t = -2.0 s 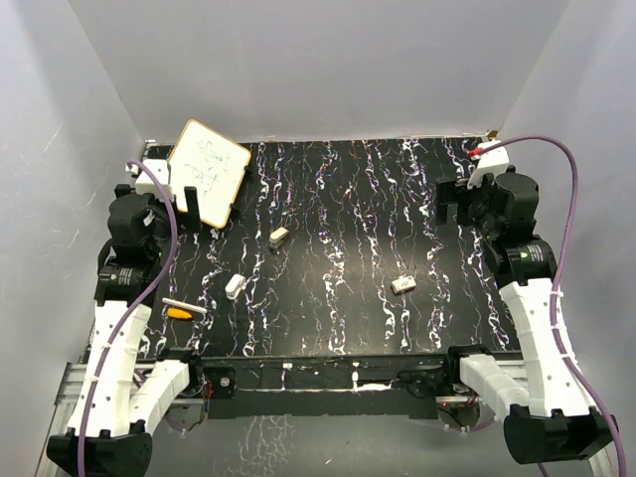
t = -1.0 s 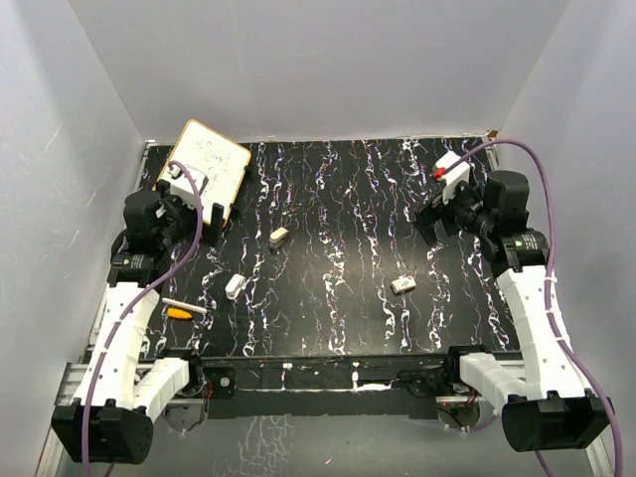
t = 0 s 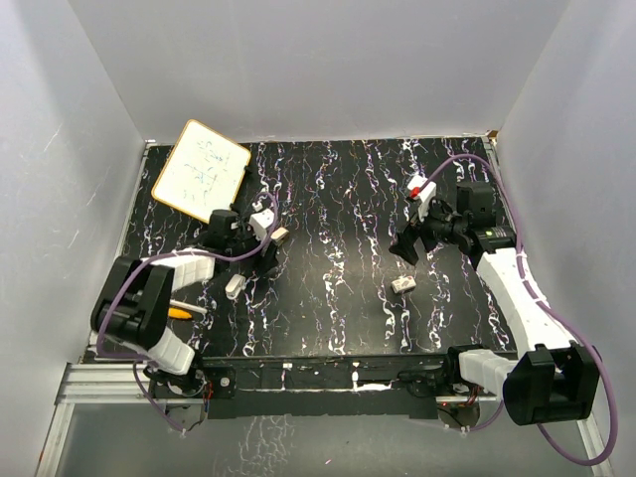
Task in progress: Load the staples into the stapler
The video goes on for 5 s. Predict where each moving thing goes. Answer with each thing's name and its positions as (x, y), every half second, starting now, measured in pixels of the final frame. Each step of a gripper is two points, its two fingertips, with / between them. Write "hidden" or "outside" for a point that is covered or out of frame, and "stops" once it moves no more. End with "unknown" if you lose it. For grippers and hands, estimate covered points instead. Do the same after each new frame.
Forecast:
beige stapler: (279, 237) (280, 238) (288, 247) (322, 263) (324, 264) (323, 263) (321, 256) (327, 248) (328, 248) (330, 246) (332, 242)
robot's left gripper: (264, 247)/(278, 261) (277, 236)/(284, 242) (282, 245)/(285, 250) (323, 262)/(323, 278) (319, 264)/(319, 281) (317, 267)/(317, 273) (317, 258)/(317, 265) (324, 251)/(324, 259) (326, 252)/(325, 260) (327, 252)/(326, 259) (328, 237)/(328, 262)
robot's right gripper: (389, 248)/(409, 221) (387, 251)/(408, 226) (382, 251)/(401, 227) (383, 248)/(404, 224) (383, 251)/(404, 228) (382, 252)/(402, 228) (349, 258)/(357, 230) (331, 257)/(332, 238) (331, 255)/(332, 238) (333, 261)/(335, 242) (338, 246)/(339, 238)

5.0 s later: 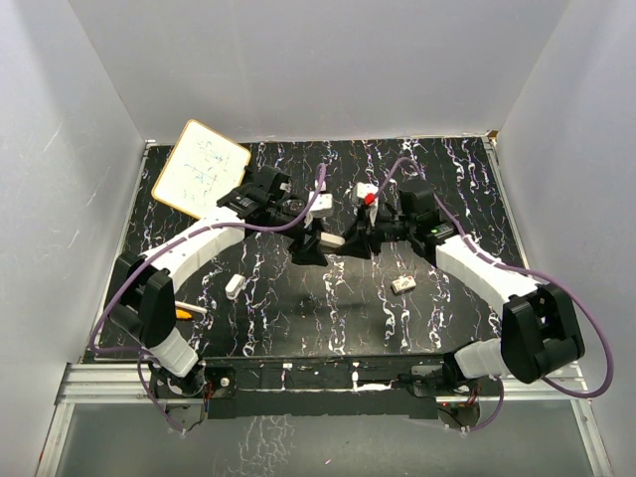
beige stapler: (332, 242) (334, 233) (337, 224) (335, 227) (332, 232) (331, 236) (338, 237) (336, 231) (335, 237) (336, 243) (336, 245)
robot's left gripper: (328, 241)/(328, 263) (328, 224)/(329, 244) (332, 229)/(332, 239) (330, 234)/(330, 241) (329, 241)/(329, 249) (327, 241)/(328, 248) (328, 236)/(329, 244) (320, 228)/(321, 235) (315, 228)/(317, 235) (323, 241)/(326, 247) (323, 247)/(327, 253)
robot's right gripper: (336, 249)/(337, 242) (340, 231)/(342, 224) (340, 233)/(341, 226) (341, 245)/(344, 221) (329, 244)/(332, 218) (327, 237)/(329, 229) (343, 236)/(344, 228) (352, 248)/(357, 232) (356, 243)/(367, 215) (382, 238)/(402, 215) (383, 242)/(403, 219)

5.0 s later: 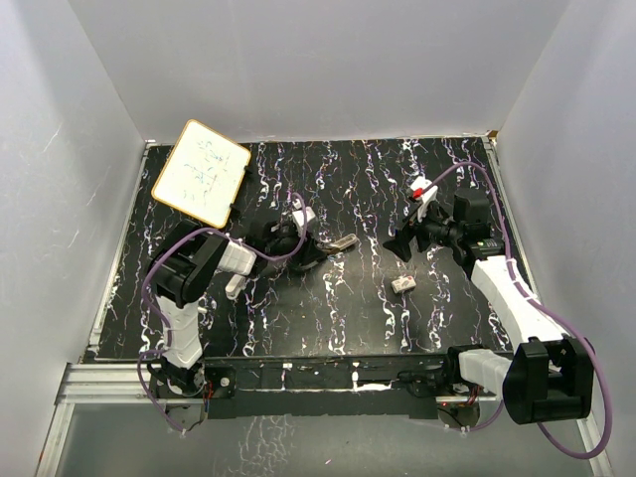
white stapler: (235, 286) (235, 286) (235, 286) (235, 286) (242, 284) (276, 286) (311, 287) (312, 287) (311, 286) (313, 277) (321, 238)
robot's left gripper: (323, 247)/(327, 254) (319, 246)/(327, 261) (294, 201)/(309, 222) (218, 271)/(238, 290) (239, 281)/(242, 286) (305, 286)/(305, 292) (299, 264)/(302, 295) (242, 228)/(260, 251) (237, 224)/(258, 246) (251, 221)/(267, 246) (303, 222)/(307, 247)
robot's right gripper: (383, 243)/(403, 220) (383, 243)/(402, 221) (383, 244)/(402, 221) (382, 245)/(401, 222) (382, 246)/(401, 223) (386, 243)/(406, 220) (378, 262)/(392, 236) (335, 299)/(338, 271) (318, 296)/(318, 277) (321, 274)/(321, 265) (327, 240)/(328, 231)

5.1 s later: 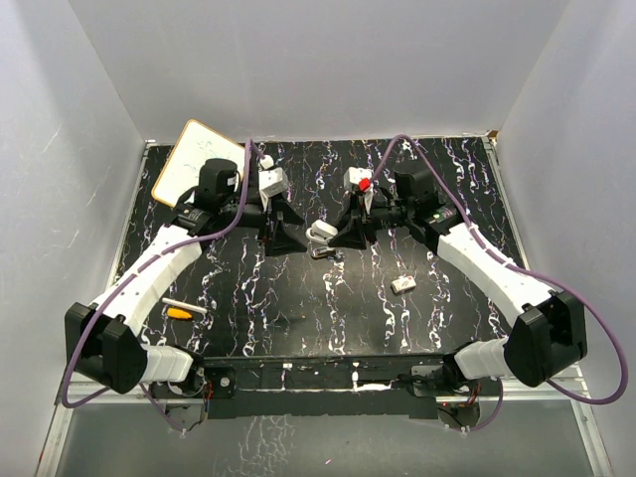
white stapler: (322, 233) (320, 233) (318, 235) (316, 236) (315, 237) (316, 239) (318, 239) (318, 241) (327, 264) (334, 274) (332, 274)
robot's left gripper: (304, 223)/(308, 247) (312, 226)/(313, 243) (314, 235)/(315, 243) (313, 237)/(313, 244) (311, 242)/(312, 249) (311, 242)/(312, 249) (308, 236)/(309, 244) (299, 237)/(301, 245) (313, 271)/(314, 278) (320, 272)/(322, 280) (316, 272)/(321, 291)
robot's right gripper: (327, 242)/(328, 232) (325, 244)/(325, 236) (323, 243)/(323, 234) (324, 249)/(326, 224) (310, 244)/(311, 220) (309, 239)/(309, 231) (340, 239)/(341, 231) (348, 256)/(354, 231) (383, 234)/(402, 210) (394, 249)/(414, 226) (402, 272)/(417, 246)

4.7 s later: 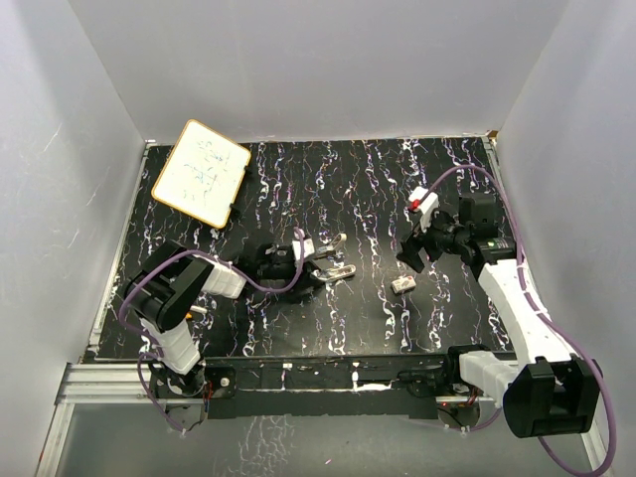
small staple box: (402, 284) hidden hidden (402, 284) hidden hidden hidden (322, 298) hidden hidden hidden
robot's left gripper: (320, 271)/(323, 281) (315, 271)/(320, 292) (300, 223)/(311, 251) (302, 270)/(314, 277) (304, 270)/(316, 277) (298, 278)/(310, 284) (296, 301)/(307, 297) (300, 296)/(311, 289) (306, 299)/(316, 291) (311, 297)/(320, 290) (317, 298)/(325, 291)
robot's right gripper: (397, 255)/(415, 232) (405, 284)/(416, 257) (402, 300)/(406, 272) (374, 298)/(373, 285) (402, 301)/(402, 275) (398, 295)/(397, 285) (348, 312)/(347, 301) (324, 303)/(326, 292) (322, 305)/(324, 293) stops

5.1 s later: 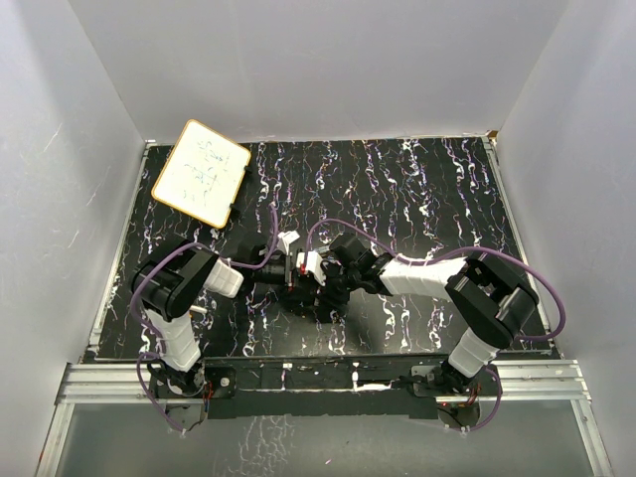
small staple box: hidden hidden hidden (329, 303) (332, 300) (334, 301) (339, 305) (348, 311) (350, 310) stops
robot's left gripper: (318, 298)/(327, 291) (321, 299)/(330, 290) (321, 301)/(332, 295) (317, 305)/(329, 304) (311, 303)/(324, 303) (308, 294)/(318, 307) (313, 295)/(312, 321) (330, 294)/(327, 324) (342, 293)/(342, 319) (345, 301)/(345, 316) (345, 309)/(344, 319)
robot's right gripper: (319, 306)/(321, 295) (319, 306)/(321, 296) (323, 308)/(325, 294) (337, 309)/(338, 287) (340, 312)/(341, 294) (340, 307)/(340, 298) (354, 310)/(354, 301) (366, 318)/(365, 308) (367, 317)/(366, 307) (368, 317)/(367, 306) (372, 314)/(371, 303)

